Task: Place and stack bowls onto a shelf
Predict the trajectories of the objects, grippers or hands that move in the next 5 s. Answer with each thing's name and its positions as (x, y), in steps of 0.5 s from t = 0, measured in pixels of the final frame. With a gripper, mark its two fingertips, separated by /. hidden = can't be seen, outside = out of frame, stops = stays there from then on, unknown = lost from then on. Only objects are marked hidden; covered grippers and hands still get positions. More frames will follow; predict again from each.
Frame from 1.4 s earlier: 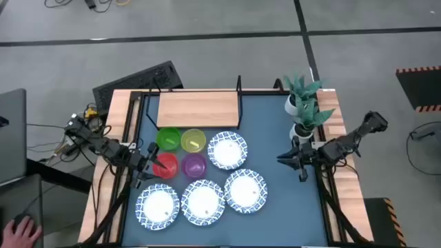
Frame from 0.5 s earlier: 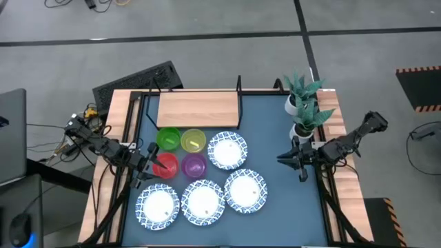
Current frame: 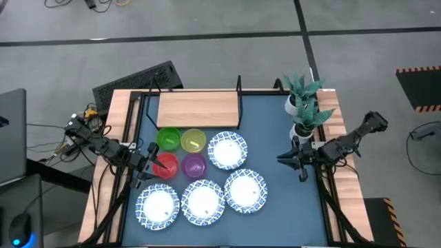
yellow bowl: (193, 141) (193, 141) (193, 141) (193, 141) (193, 141) (193, 141) (193, 141) (193, 141) (195, 141) (196, 138) (193, 132)
robot's left gripper: (166, 170)/(162, 179) (166, 170)/(162, 179) (166, 148)/(163, 152) (167, 143)/(165, 146) (162, 142)/(157, 143) (154, 136)/(148, 138) (155, 135)/(149, 137) (156, 134)/(150, 136) stops
robot's right gripper: (277, 161)/(277, 158) (277, 161)/(277, 158) (278, 159)/(277, 156) (279, 148)/(278, 147) (288, 131)/(287, 131) (257, 124)/(258, 121) (209, 124)/(212, 121) (202, 140)/(209, 135) (202, 139)/(209, 134) (206, 138)/(208, 137) (201, 131)/(201, 130)

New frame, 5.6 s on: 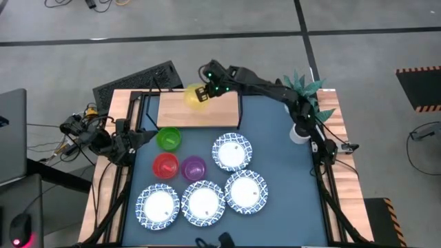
yellow bowl: (197, 97) (198, 112) stops
robot's left gripper: (157, 131)/(153, 133) (157, 131)/(153, 133) (157, 130)/(154, 132) (157, 128)/(154, 130) (154, 121)/(153, 122) (155, 121)/(154, 123) (162, 123)/(163, 126) (178, 110)/(178, 111) (189, 107)/(189, 107) (190, 110)/(190, 110) (188, 108)/(188, 108)
robot's right gripper: (206, 93)/(206, 93) (207, 106)/(207, 106) (203, 102)/(207, 101) (199, 105)/(200, 101) (198, 123)/(197, 120) (198, 124)/(198, 121) (207, 107)/(207, 103) (222, 79)/(223, 76) (228, 79)/(230, 76) stops

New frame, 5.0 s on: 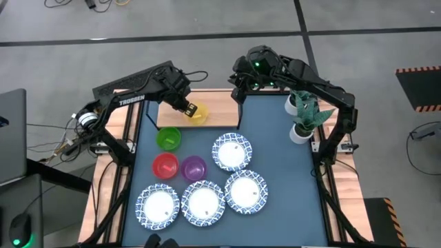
green bowl: (168, 139) (168, 139) (168, 139) (168, 139) (168, 139) (168, 139) (170, 138) (173, 135) (173, 127) (185, 109) (195, 102)
purple bowl: (193, 168) (193, 168) (193, 168) (193, 168) (193, 168) (193, 168) (189, 172) (189, 174) stops
robot's left gripper: (188, 108)/(188, 108) (190, 106)/(190, 106) (155, 91)/(155, 91) (141, 96)/(143, 97) (143, 103)/(146, 103) stops
robot's right gripper: (228, 81)/(230, 77) (225, 89)/(226, 86) (188, 117)/(188, 108) (185, 140)/(182, 131) (177, 148)/(173, 140) (180, 144)/(176, 136) (181, 149)/(177, 141) (182, 143)/(180, 139) (180, 141)/(179, 141) (185, 118)/(184, 118) (200, 115)/(200, 114)

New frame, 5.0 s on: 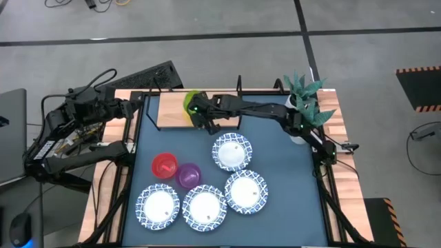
robot's left gripper: (141, 101)/(144, 102) (140, 101)/(143, 102) (140, 101)/(143, 102) (140, 101)/(143, 102) (140, 101)/(143, 102) (144, 137)/(146, 137) (154, 139)/(157, 141) (160, 146)/(162, 149) (159, 148)/(164, 158) (154, 154)/(158, 164) (155, 158)/(160, 168)
robot's right gripper: (201, 115)/(200, 115) (198, 115)/(198, 114) (198, 116)/(197, 115) (201, 115)/(199, 110) (200, 116)/(198, 109) (199, 119)/(198, 112) (212, 100)/(213, 91) (224, 96)/(226, 88) (226, 100)/(227, 92) stops

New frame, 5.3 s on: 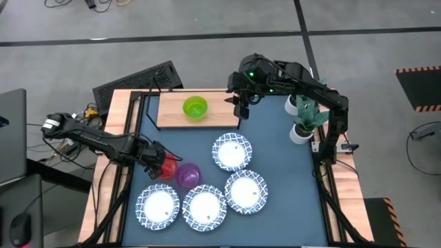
red bowl: (164, 166) (166, 164) (168, 163) (172, 152) (173, 121) (173, 94) (181, 89) (184, 89) (189, 91) (197, 93) (200, 85)
robot's left gripper: (154, 161)/(158, 168) (158, 162)/(158, 162) (162, 159)/(162, 159) (166, 148)/(166, 148) (163, 107)/(163, 107) (158, 84)/(158, 84) (167, 81)/(167, 81) (170, 81)/(170, 81) (173, 82)/(176, 84) (166, 75)/(177, 83) (149, 66)/(161, 72)
robot's right gripper: (225, 101)/(226, 93) (224, 101)/(226, 93) (224, 101)/(226, 93) (224, 101)/(226, 93) (214, 92)/(216, 84) (199, 87)/(202, 78) (191, 89)/(196, 81) (194, 83)/(196, 79) (198, 82)/(198, 81) (206, 81)/(206, 80) (208, 75)/(208, 75)

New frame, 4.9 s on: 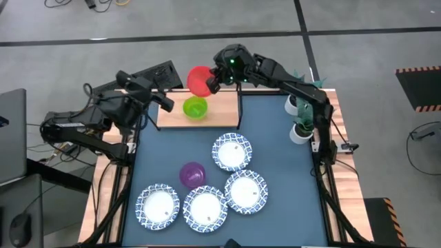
red bowl: (202, 81) (192, 96) (191, 102) (193, 101) (195, 100) (195, 99) (195, 99) (195, 102) stops
robot's left gripper: (153, 67)/(165, 74) (138, 67)/(148, 72) (132, 74)/(141, 78) (133, 76)/(142, 79) (133, 77)/(141, 80) (133, 77)/(141, 80) (133, 77)/(141, 81) (133, 77)/(142, 81) (133, 77)/(142, 81) (134, 78)/(143, 82) (162, 111)/(168, 118)
robot's right gripper: (209, 73)/(209, 72) (198, 90)/(198, 90) (196, 92)/(197, 92) (198, 96)/(199, 96) (201, 93)/(201, 93) (202, 92)/(202, 92) (202, 91)/(202, 91) (202, 94)/(202, 94) (201, 95)/(201, 94) (200, 96)/(203, 94) (205, 83)/(208, 81)

